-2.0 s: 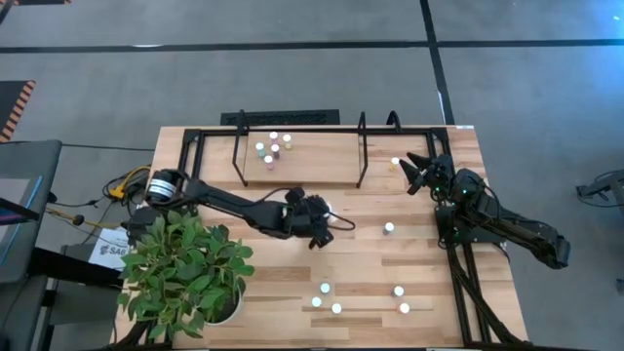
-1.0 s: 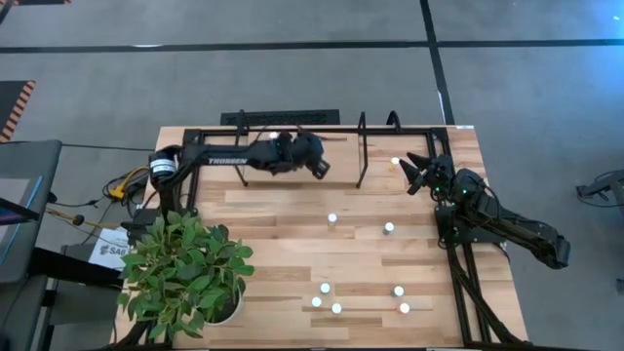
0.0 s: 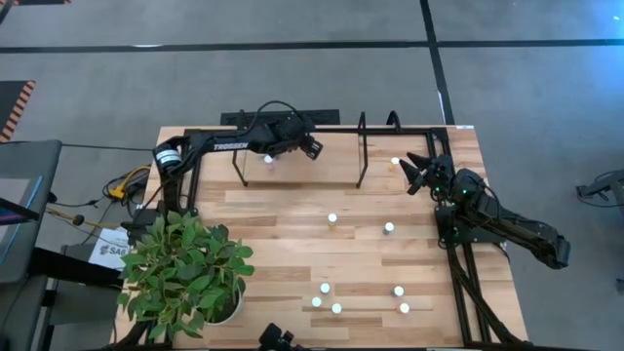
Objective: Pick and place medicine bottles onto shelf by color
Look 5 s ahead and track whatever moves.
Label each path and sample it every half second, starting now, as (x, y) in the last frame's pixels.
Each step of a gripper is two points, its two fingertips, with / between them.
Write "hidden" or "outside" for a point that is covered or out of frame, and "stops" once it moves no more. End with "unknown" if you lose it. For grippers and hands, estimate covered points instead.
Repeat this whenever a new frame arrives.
robot's left gripper: (301, 131)/(310, 136) (299, 133)/(308, 140) (297, 134)/(306, 140) (296, 133)/(306, 141) (297, 127)/(308, 135) (304, 128)/(315, 138) (322, 157)/(332, 168) (325, 196)/(336, 207) (324, 207)/(342, 222) stops

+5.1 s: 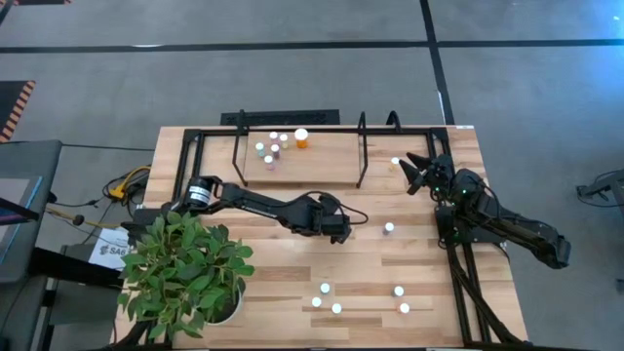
robot's left gripper: (322, 206)/(341, 220) (329, 213)/(337, 220) (331, 216)/(335, 220) (326, 199)/(331, 203) (307, 169)/(313, 171) (298, 153)/(303, 156) (295, 146)/(301, 148) (294, 145)/(300, 147) stops

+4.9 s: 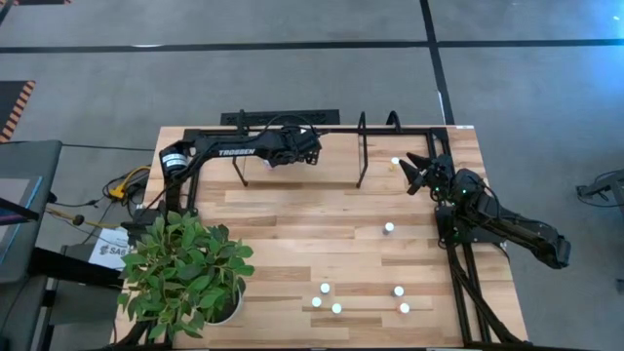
robot's left gripper: (291, 147)/(296, 148) (290, 144)/(299, 146) (291, 134)/(303, 140) (311, 156)/(322, 162) (337, 215)/(346, 226) (336, 250)/(343, 264) (328, 265)/(334, 278) (326, 266)/(332, 279) (327, 257)/(334, 279) (331, 265)/(337, 287) (330, 269)/(334, 294)

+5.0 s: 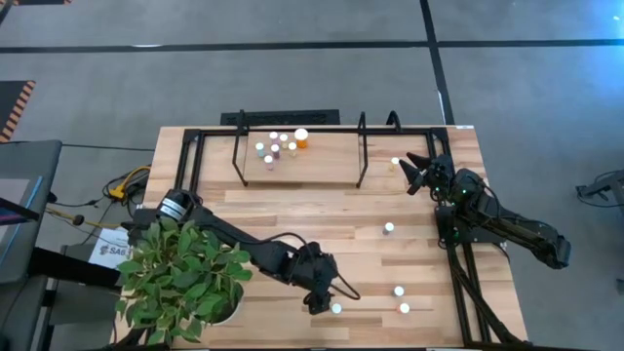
robot's left gripper: (330, 269)/(334, 294) (328, 273)/(330, 298) (326, 271)/(327, 296) (324, 269)/(324, 294) (326, 275)/(326, 292) (325, 280)/(326, 289) (325, 283)/(325, 289) (324, 284)/(325, 292) (325, 275)/(327, 295) (313, 276)/(321, 303) (311, 283)/(318, 311)

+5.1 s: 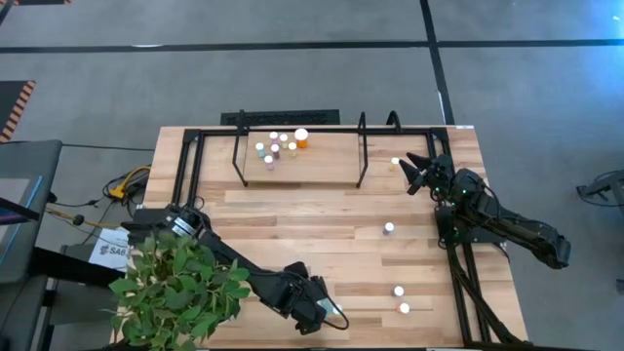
robot's left gripper: (311, 284)/(318, 312) (313, 284)/(316, 309) (314, 292)/(316, 307) (317, 298)/(317, 304) (318, 290)/(319, 297) (328, 258)/(328, 265) (339, 199)/(341, 205) (319, 171)/(322, 176) (308, 156)/(311, 160) (293, 148)/(297, 152) (281, 147)/(285, 150)

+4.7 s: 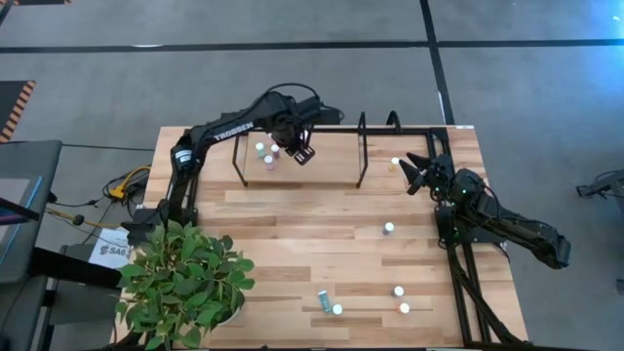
robot's left gripper: (289, 144)/(292, 148) (277, 140)/(281, 144) (257, 139)/(262, 142) (281, 156)/(285, 158) (283, 164)/(287, 167) (282, 167)/(287, 171) (283, 167)/(288, 170) (282, 165)/(288, 168) (281, 162)/(290, 167) (279, 158)/(295, 164) (278, 200)/(296, 201)

